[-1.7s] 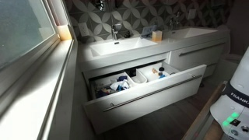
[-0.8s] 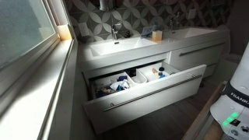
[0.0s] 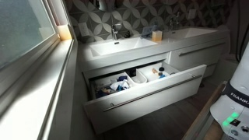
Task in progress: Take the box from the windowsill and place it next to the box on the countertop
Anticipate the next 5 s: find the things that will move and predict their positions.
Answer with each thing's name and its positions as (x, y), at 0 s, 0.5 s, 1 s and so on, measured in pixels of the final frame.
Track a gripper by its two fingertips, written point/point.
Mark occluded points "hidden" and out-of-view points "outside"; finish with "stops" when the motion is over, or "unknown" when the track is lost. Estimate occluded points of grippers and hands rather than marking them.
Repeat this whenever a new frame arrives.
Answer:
yellow and white box: (65, 32) (65, 32) (65, 32) (65, 32) (65, 32) (65, 32) (65, 32) (67, 30) (71, 27) (81, 21) (96, 13)
gripper: (95, 6)/(77, 1) (92, 7)/(73, 2) (76, 13)/(57, 7) (80, 17)/(64, 13) (78, 23)/(64, 19) (77, 27)/(63, 23) (76, 30)/(66, 27) (73, 26)/(70, 26) (76, 25)/(76, 25) (86, 14)/(86, 14) (105, 3)/(105, 3)

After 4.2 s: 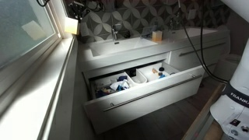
yellow and white box: (72, 26) (87, 18) (102, 10) (112, 7) (133, 10) (152, 15) (155, 16) (162, 17) (170, 20) (168, 26) (166, 32)
gripper: (79, 23)/(79, 23) (94, 9)/(93, 8) (112, 2)/(111, 2) (115, 2)/(115, 2) (140, 4)/(139, 4) (156, 9)/(156, 9) (158, 10)/(157, 10) (165, 10)/(165, 10) (176, 15)/(176, 15) (172, 24)/(172, 24) (168, 30)/(168, 29)

